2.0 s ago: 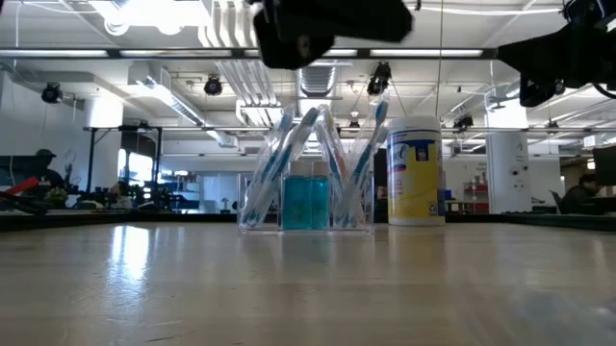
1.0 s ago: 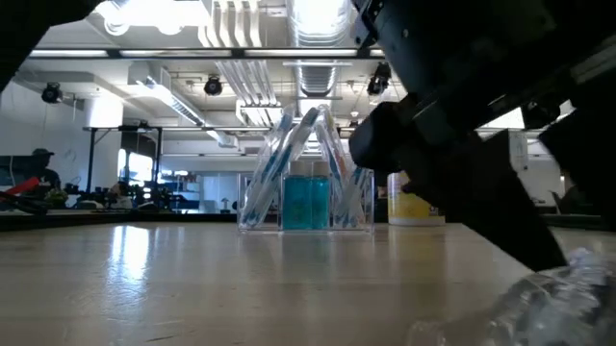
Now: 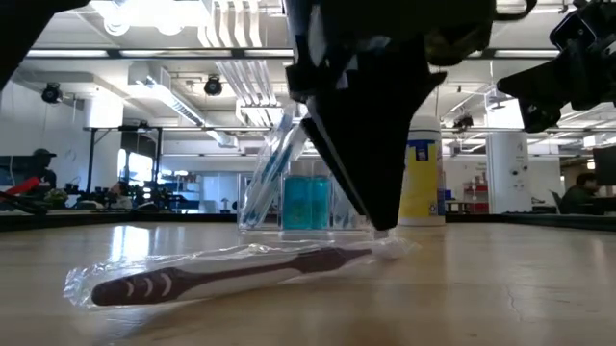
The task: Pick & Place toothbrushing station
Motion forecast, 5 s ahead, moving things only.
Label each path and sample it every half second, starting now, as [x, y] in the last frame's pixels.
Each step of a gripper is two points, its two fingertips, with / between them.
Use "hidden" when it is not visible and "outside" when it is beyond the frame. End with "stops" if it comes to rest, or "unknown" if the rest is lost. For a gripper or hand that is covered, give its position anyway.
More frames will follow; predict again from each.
wrapped maroon and white toothbrush: [245, 273] [249, 273] [273, 256] [303, 110] [226, 16] [163, 21] [148, 24] [181, 28] [239, 55] [252, 101] [263, 141]
robot's left gripper: [360, 211]/[377, 224] [348, 247]/[373, 263] [349, 274]/[361, 286] [374, 123]/[376, 122] outside outside [144, 9]/[143, 7] [178, 0]/outside [273, 16]/[274, 15] [282, 78]/[282, 78] [278, 111]/[278, 111]
robot's right gripper: [499, 85]/[499, 85] [498, 83]/[498, 83] [498, 72]/[498, 72] [498, 73]/[498, 73] [505, 68]/[505, 68] [505, 67]/[504, 67] [504, 66]/[504, 67] [504, 53]/[504, 53] [505, 39]/[505, 39] stops

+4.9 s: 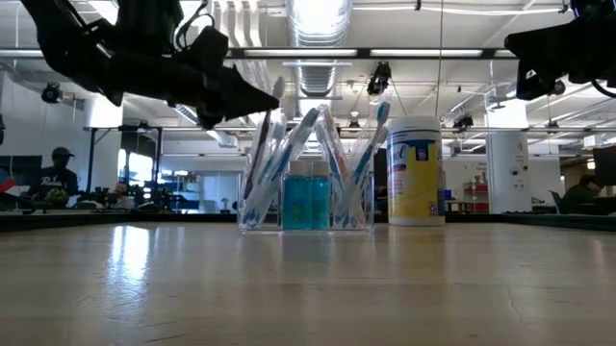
wrapped maroon and white toothbrush: [263, 137] [264, 153] [265, 166] stops
robot's left gripper: [277, 104]/[277, 103] [279, 136]/[280, 135] [278, 146]/[279, 145] [276, 134]/[281, 125] [272, 61]/[273, 43] outside outside outside outside outside [449, 267]/[508, 290]
robot's right gripper: [507, 41]/[507, 41] [507, 41]/[507, 41] [507, 41]/[507, 41] [507, 41]/[507, 41] [507, 41]/[507, 41] [507, 41]/[507, 41] [507, 55]/[507, 55] [508, 76]/[508, 76] [509, 85]/[509, 85] stops

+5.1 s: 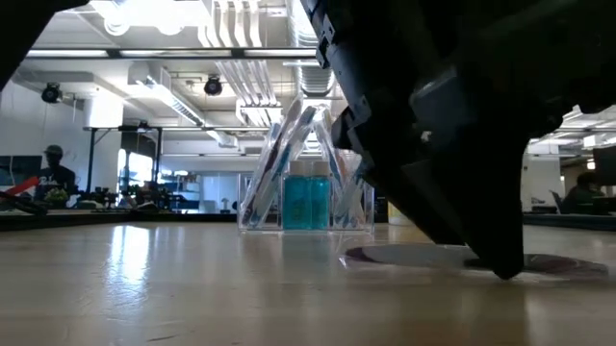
wrapped purple and white toothbrush: [475, 260] [481, 260] [467, 176] [453, 92] [378, 45] [261, 24] [302, 18] [368, 13] [402, 24] [403, 29] [418, 39]
robot's left gripper: [451, 246]/[503, 265] [472, 221]/[519, 223] [444, 274]/[466, 287] [420, 178]/[422, 178] outside [232, 21]/[232, 18] [297, 27]/[297, 25] [371, 13]/[371, 11] [398, 28]/[399, 26] [399, 40]/[401, 38] [393, 46]/[395, 34]
robot's right gripper: [509, 88]/[509, 89] [509, 87]/[509, 87] [508, 86]/[508, 86] [509, 87]/[508, 87] [516, 57]/[516, 57] [505, 13]/[505, 13] [459, 10]/[459, 11] outside/[431, 5] outside/[407, 1] outside outside

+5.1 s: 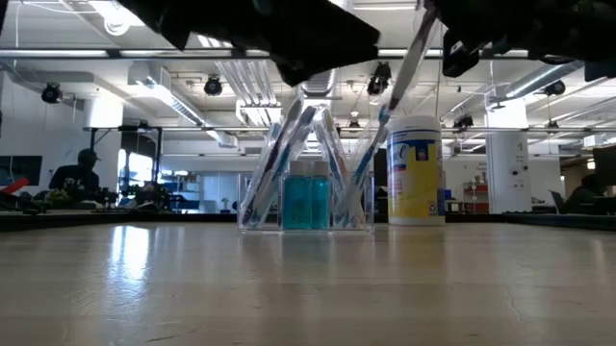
wrapped purple and white toothbrush: [421, 41] [438, 56] [458, 67] [484, 66] [499, 73] [455, 92] [397, 114] [352, 134] [363, 151] [369, 162] [370, 163]
robot's left gripper: [377, 51]/[379, 37] [247, 24]/[246, 21] [178, 49]/[178, 48] [169, 70]/[169, 69] [168, 75]/[168, 74] [171, 81]/[171, 80] [170, 87]/[170, 86] [169, 93]/[169, 91] [169, 93]/[169, 92] [168, 103]/[168, 102] [165, 89]/[165, 89]
robot's right gripper: outside [451, 18]/[451, 18] [453, 31]/[452, 32] [472, 44]/[472, 44] [500, 48]/[500, 48] [471, 37]/[470, 38] [377, 68]/[377, 68] [345, 119]/[345, 119] [342, 153]/[343, 154] [363, 105]/[364, 114] [442, 37]/[437, 46]

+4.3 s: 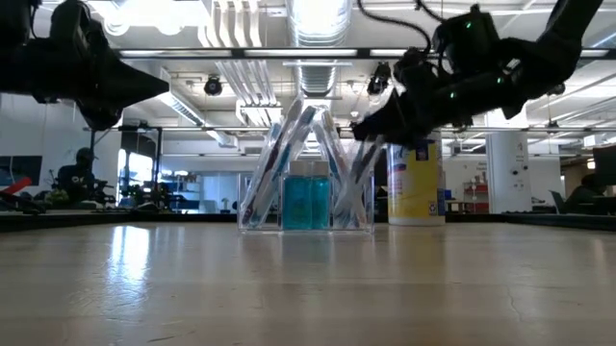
robot's left gripper: [169, 98]/[169, 97] [167, 100]/[167, 100] [159, 78]/[159, 78] [154, 87]/[154, 87] [151, 87]/[151, 86] stops
robot's right gripper: [351, 132]/[352, 138] [404, 53]/[401, 65] [468, 63]/[468, 63] [476, 79]/[476, 79] stops

